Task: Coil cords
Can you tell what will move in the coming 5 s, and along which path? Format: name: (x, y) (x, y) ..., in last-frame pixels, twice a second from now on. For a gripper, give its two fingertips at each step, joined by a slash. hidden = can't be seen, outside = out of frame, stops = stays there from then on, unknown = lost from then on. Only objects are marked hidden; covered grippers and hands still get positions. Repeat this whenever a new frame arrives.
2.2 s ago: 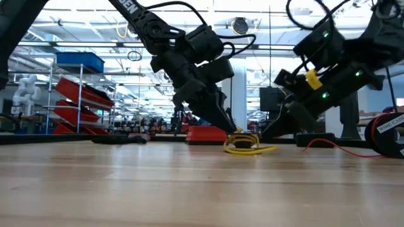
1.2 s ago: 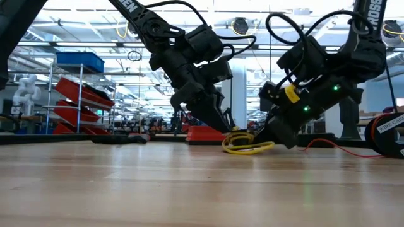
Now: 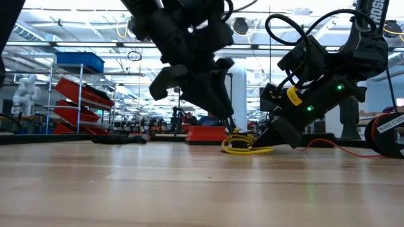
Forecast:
black wire spool: (239, 141) (239, 141) (242, 142) (245, 143) (250, 144) (256, 144) (259, 144) (259, 144) (258, 142) (258, 139) (252, 136)
yellow cord: (243, 144) (243, 144) (244, 145) (245, 145) (247, 145) (249, 145) (251, 144) (250, 144) (248, 141) (246, 138) (241, 132)
robot's left gripper: (229, 114)/(223, 118) (234, 129)/(225, 139) (243, 129)/(236, 141) (247, 133)/(242, 143) (241, 140)/(241, 140) (240, 140)/(239, 142) (242, 133)/(240, 138) (246, 134)/(245, 139) (246, 130)/(245, 135) (253, 125)/(251, 130) (262, 120)/(261, 125)
robot's right gripper: (255, 148)/(255, 148) (255, 148)/(255, 148) (255, 148)/(255, 148) (255, 148)/(255, 148) (264, 155)/(264, 155) (276, 149)/(276, 149) (282, 151)/(282, 151) (280, 150)/(280, 150) (275, 146)/(275, 146) (269, 141)/(269, 141) (265, 137)/(265, 137)

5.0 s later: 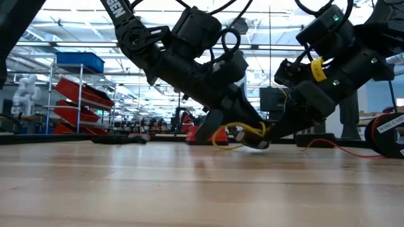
black wire spool: (252, 136) (247, 136) (240, 135) (238, 129) (254, 106) (265, 88) (273, 73) (274, 56) (255, 92) (255, 67) (254, 43)
yellow cord: (241, 132) (244, 132) (255, 120) (264, 108) (266, 97) (266, 84) (267, 74) (271, 78) (266, 92) (263, 66) (259, 39)
robot's left gripper: (262, 120)/(261, 125) (256, 124)/(256, 125) (248, 126)/(248, 127) (238, 126)/(238, 126) (251, 95)/(251, 95) (263, 79)/(263, 79) (270, 67)/(270, 67) (268, 51)/(268, 50) (256, 85)/(256, 85) (255, 64)/(256, 64) (257, 30)/(257, 30)
robot's right gripper: (265, 137)/(265, 137) (273, 142)/(273, 142) (294, 115)/(294, 115) (302, 82)/(302, 82) (274, 82)/(274, 82) (266, 89)/(266, 89) (260, 96)/(260, 96) (275, 107)/(275, 107) (279, 101)/(279, 101) (268, 73)/(268, 73) (265, 34)/(265, 34)

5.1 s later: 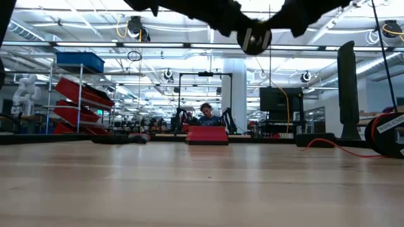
black wire spool: (254, 38) (243, 32) (231, 26) (222, 29) (215, 37) (215, 29) (213, 38) (211, 40) (207, 29) stops
yellow cord: (258, 34) (247, 30) (236, 26) (228, 24) (223, 23) (213, 41) (220, 31) (231, 23) (216, 58) (199, 106) (201, 107)
robot's left gripper: (256, 22)/(256, 22) (241, 12)/(241, 13) (224, 18)/(224, 18) (220, 1)/(220, 1) (214, 24)/(214, 24) (214, 13)/(214, 13) (213, 25)/(213, 25) (211, 33)/(211, 33) (206, 17)/(206, 17) (206, 17)/(206, 17) (208, 14)/(208, 14)
robot's right gripper: (263, 26)/(263, 26) (251, 11)/(251, 11) (246, 15)/(246, 15) (244, 51)/(244, 51) (233, 2)/(233, 2) (252, 61)/(252, 61) outside outside (302, 69)/(305, 68) (271, 59)/(277, 59) (212, 57)/(219, 59)

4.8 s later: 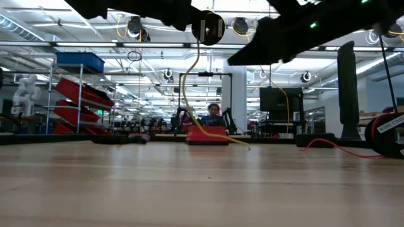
black wire spool: (208, 28) (208, 29) (208, 31) (208, 32) (205, 43) (204, 50) (201, 75) (208, 124) (210, 128) (212, 132) (212, 133)
yellow cord: (198, 106) (204, 108) (210, 111) (216, 113) (226, 106) (239, 101) (231, 117) (247, 125) (248, 129) (248, 134) (248, 135)
robot's left gripper: (207, 16)/(208, 16) (208, 14)/(208, 14) (210, 11)/(210, 11) (207, 21)/(208, 21) (204, 37)/(204, 37) (204, 38)/(204, 39) (202, 66)/(203, 66) (206, 117)/(207, 118) (209, 122)/(210, 123) (211, 117)/(215, 118) (215, 108)/(218, 108)
robot's right gripper: (231, 62)/(236, 61) (203, 53)/(209, 57) (198, 50)/(203, 56) (192, 60)/(192, 61) (191, 46)/(191, 46) (224, 38)/(224, 38) (221, 69)/(221, 69) (236, 102)/(236, 102) (241, 123)/(241, 123) (239, 130)/(239, 130) (238, 130)/(238, 130)

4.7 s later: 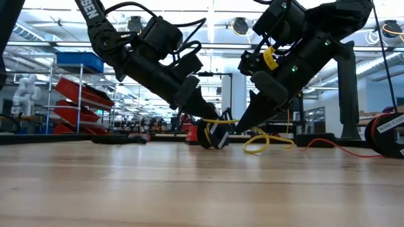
black wire spool: (213, 133) (211, 133) (211, 133) (208, 133) (206, 133) (207, 133) (207, 133) (207, 133) (208, 133) (204, 122) (203, 79)
yellow cord: (249, 136) (248, 135) (248, 135) (247, 134) (247, 133) (246, 133) (246, 133) (246, 132) (247, 130) (250, 128) (256, 119)
robot's left gripper: (212, 117)/(216, 117) (212, 93)/(216, 91) (194, 110)/(196, 108) (191, 127)/(197, 127) (197, 125)/(199, 125) (198, 125)/(200, 125) (198, 123)/(200, 124) (194, 129)/(196, 130) (195, 129)/(195, 129) (192, 122)/(192, 122) (191, 71)/(191, 71)
robot's right gripper: (239, 130)/(239, 130) (238, 130)/(238, 130) (238, 130)/(238, 130) (235, 127)/(235, 127) (235, 127)/(235, 127) (236, 127)/(236, 127) (236, 128)/(236, 128) (236, 128)/(236, 128) (236, 128)/(236, 128) (247, 122)/(247, 122) (261, 94)/(265, 94)

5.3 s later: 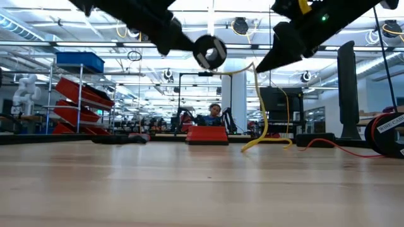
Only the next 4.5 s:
black wire spool: (210, 52) (217, 33) (220, 27) (223, 21) (225, 18) (226, 15) (228, 12) (226, 30) (219, 47) (217, 43)
yellow cord: (256, 112) (249, 107) (252, 104) (254, 102) (252, 100) (252, 99) (252, 101) (248, 97) (254, 99) (263, 107)
robot's left gripper: (197, 48)/(197, 48) (204, 30)/(204, 30) (202, 33)/(202, 33) (209, 19)/(209, 19) (211, 15)/(211, 15) (212, 13)/(212, 13) (214, 9)/(214, 9) (213, 20)/(213, 20) (206, 51)/(206, 51) (210, 29)/(210, 29)
robot's right gripper: (258, 70)/(263, 69) (252, 47)/(257, 46) (253, 42)/(259, 41) (239, 50)/(244, 52) (240, 56)/(245, 56) (233, 48)/(236, 51) (231, 60)/(232, 60) (221, 51)/(221, 51) (238, 44)/(238, 44) (257, 80)/(257, 80)

